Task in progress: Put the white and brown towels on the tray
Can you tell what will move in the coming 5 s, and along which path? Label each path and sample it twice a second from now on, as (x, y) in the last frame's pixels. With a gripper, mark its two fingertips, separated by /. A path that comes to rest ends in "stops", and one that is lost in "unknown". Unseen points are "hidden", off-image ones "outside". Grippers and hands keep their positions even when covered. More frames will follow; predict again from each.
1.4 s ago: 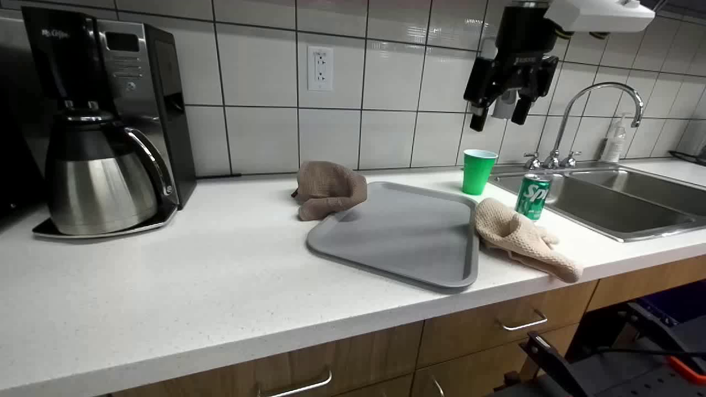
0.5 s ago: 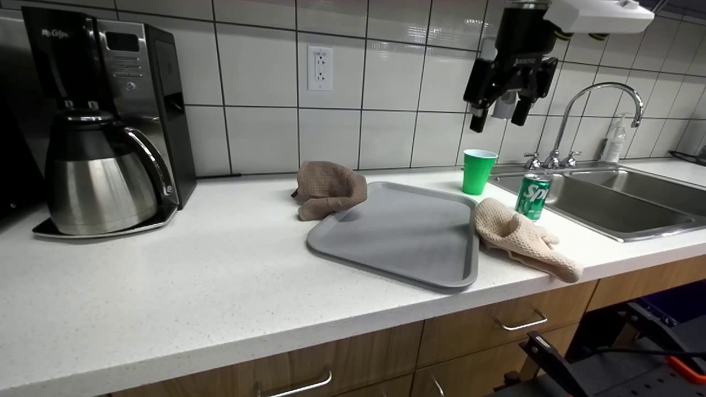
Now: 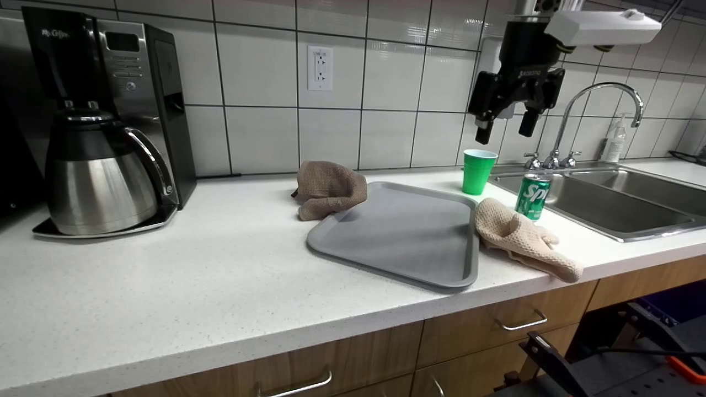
gripper: (522, 134)/(484, 142) (538, 147)/(498, 158) (542, 166)/(503, 177) (545, 187)/(508, 198) (532, 197)/(495, 205) (514, 204)/(477, 211) (521, 205)/(485, 214) (525, 214)/(491, 225) (525, 218)/(492, 230) (516, 228)/(498, 234) (510, 225)/(506, 226)

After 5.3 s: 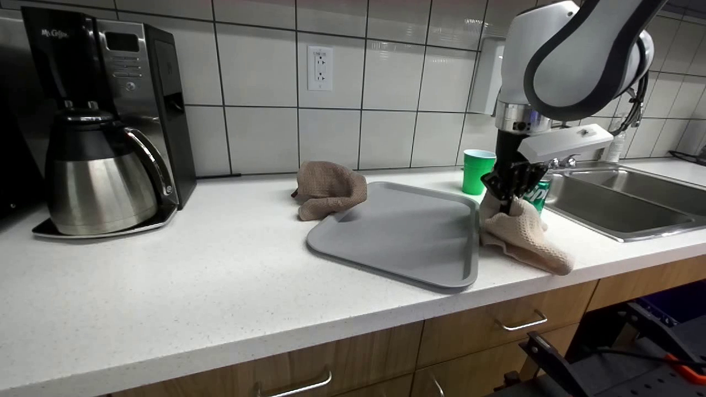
off-white towel: (521, 233) (506, 211) (491, 190) (479, 180) (469, 178) (461, 181) (453, 186) (450, 194) stops
gripper: (509, 212)/(505, 214) (504, 187)/(500, 188) (494, 153)/(490, 154) (486, 133)/(482, 134) (485, 137)/(481, 138) (473, 146)/(469, 146) (465, 157)/(461, 158) (454, 177)/(450, 178) (456, 187)/(445, 190) (457, 166)/(425, 173) (454, 138)/(418, 148)

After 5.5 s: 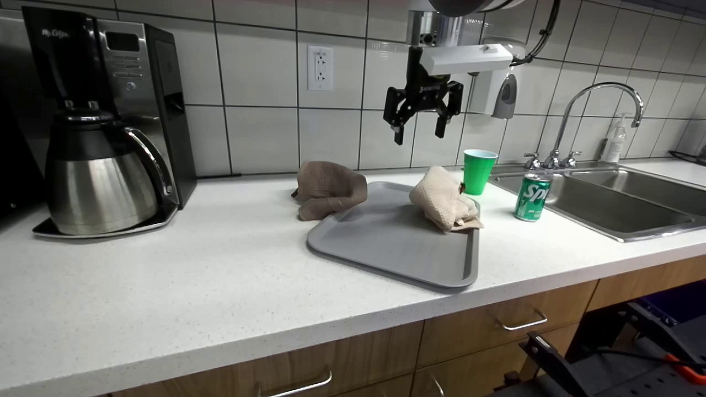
gripper: (436, 136)/(400, 143) (433, 136)/(397, 143) (433, 136)/(397, 143) (433, 136)/(397, 143) (429, 137)/(393, 144) (411, 144)/(378, 152) (380, 150)/(347, 158) (361, 168)/(330, 176) (353, 185)/(324, 195) (349, 190)/(325, 199) (339, 195)/(332, 198)

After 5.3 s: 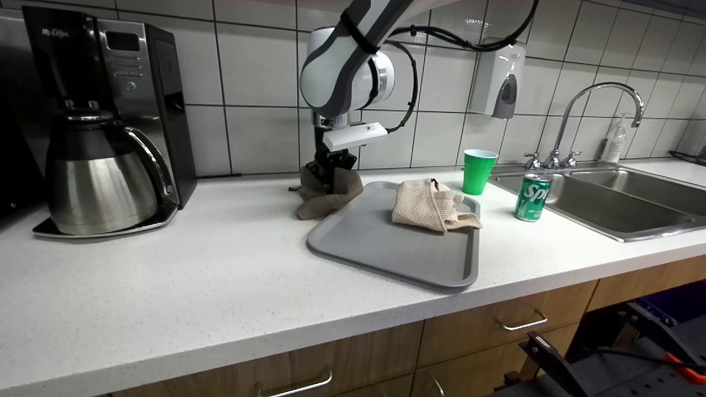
brown towel: (328, 191) (320, 175) (330, 160) (345, 156) (367, 164) (387, 183) (399, 203) (404, 223) (404, 225) (399, 232) (398, 233)
gripper: (334, 194)/(332, 195) (327, 172)/(325, 172) (334, 154)/(332, 155) (347, 150)/(345, 151) (367, 155)/(365, 156) (389, 173)/(386, 174) (400, 193)/(398, 194) (406, 225)/(400, 228) (409, 213)/(386, 226) (423, 157)/(391, 171) (452, 136)/(417, 150)

